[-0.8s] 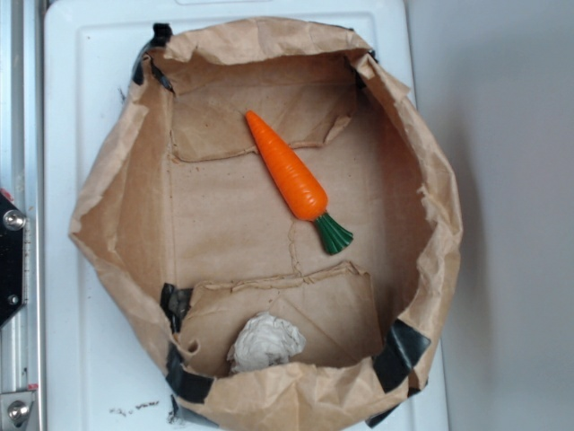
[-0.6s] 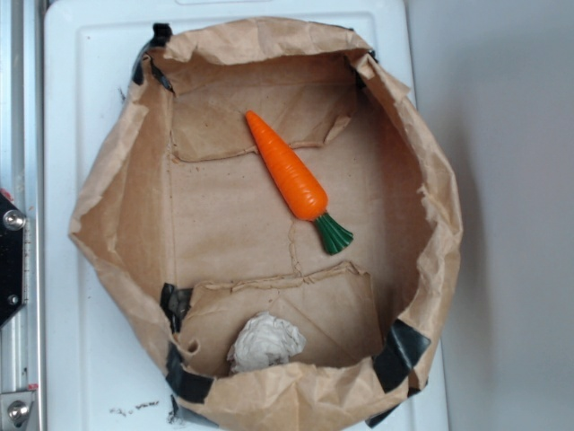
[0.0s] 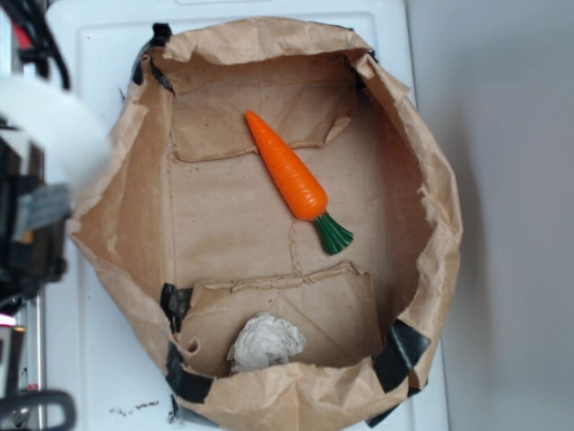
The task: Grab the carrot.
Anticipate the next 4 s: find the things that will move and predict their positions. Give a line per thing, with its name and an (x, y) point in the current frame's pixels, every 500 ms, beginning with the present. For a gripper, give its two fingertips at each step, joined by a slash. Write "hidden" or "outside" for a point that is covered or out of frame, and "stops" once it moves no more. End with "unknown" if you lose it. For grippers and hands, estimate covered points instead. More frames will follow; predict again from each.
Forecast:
black robot gripper: outside (172, 325)/(189, 221) (204, 290)/(239, 202) (236, 256)/(288, 183) (268, 221)/(337, 163) (282, 213)/(342, 167) (285, 211)/(335, 171) (285, 212)/(325, 175) (286, 212)/(315, 179)

